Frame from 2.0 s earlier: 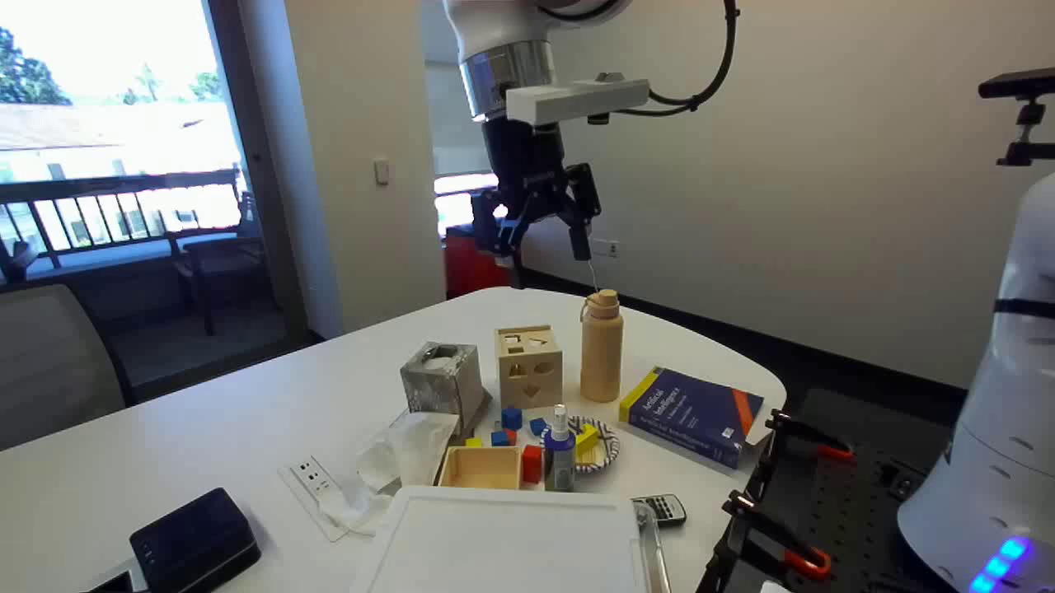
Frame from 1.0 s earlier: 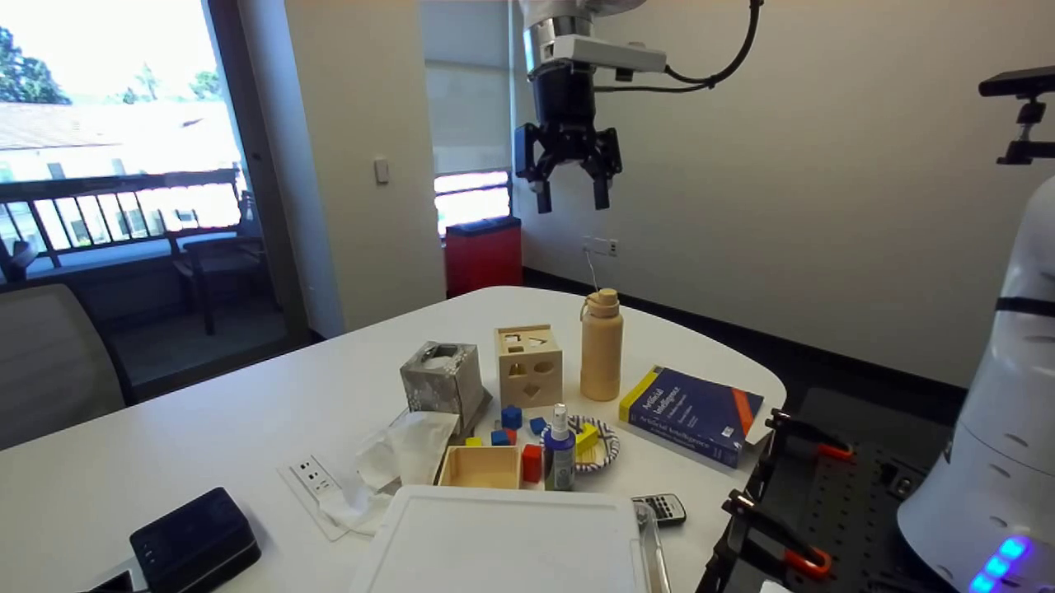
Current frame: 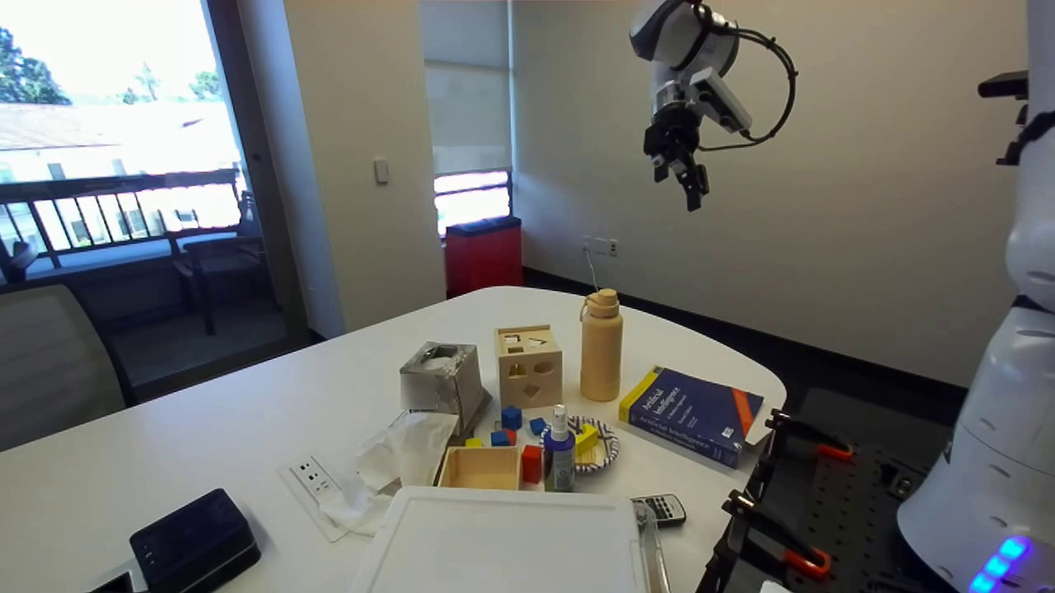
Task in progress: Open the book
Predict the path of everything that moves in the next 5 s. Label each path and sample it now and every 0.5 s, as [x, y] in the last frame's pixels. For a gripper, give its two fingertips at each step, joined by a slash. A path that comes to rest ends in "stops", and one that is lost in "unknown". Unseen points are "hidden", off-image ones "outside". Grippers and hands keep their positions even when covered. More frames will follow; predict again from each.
gripper: [692, 210]/[663, 183] [686, 219]/[658, 190] [677, 232]/[649, 203] [679, 253]/[655, 223] [691, 284]/[668, 258] [706, 315]/[682, 292] [716, 342]/[690, 322] [727, 359]/[699, 341] [727, 370]/[698, 352] [721, 387]/[691, 370] [717, 387]/[688, 371]

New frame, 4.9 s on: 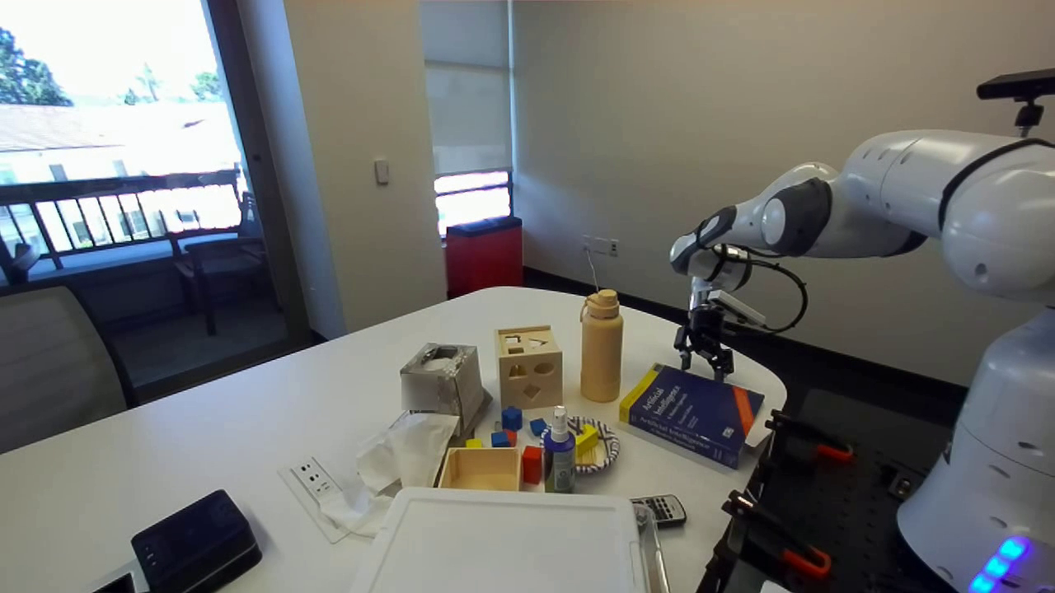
tan water bottle: [602, 348] [602, 348] [602, 348] [602, 348] [602, 348] [602, 348] [602, 348] [600, 351] [591, 369] [582, 388] [567, 407]
gripper: [718, 388]/[688, 371] [712, 381]/[684, 363] [711, 374]/[682, 352] [713, 351]/[685, 325] [709, 354]/[681, 327] [706, 365]/[675, 338] [699, 370]/[667, 343] [696, 389]/[662, 364] [694, 403]/[659, 379] [701, 419]/[667, 398] [685, 414]/[652, 391]

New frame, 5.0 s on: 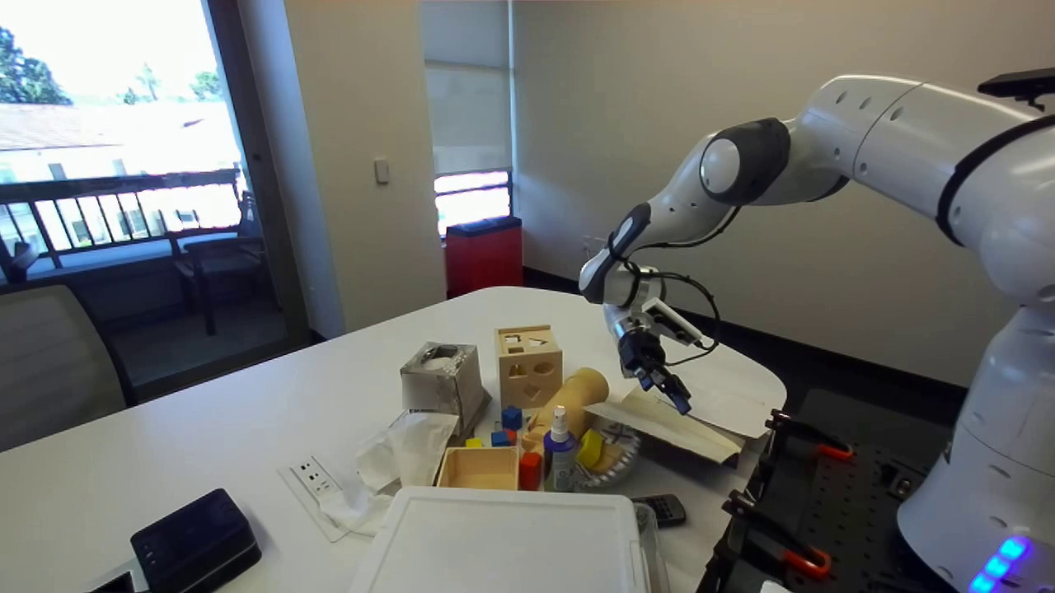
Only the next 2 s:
blue textbook: [682, 412] [678, 440] stops
patterned paper bowl: [600, 453] [626, 474] stops
gripper: [685, 414]/[652, 391] [649, 389]/[620, 364] [635, 354]/[608, 334] [634, 330]/[607, 314] [640, 329]/[612, 315]

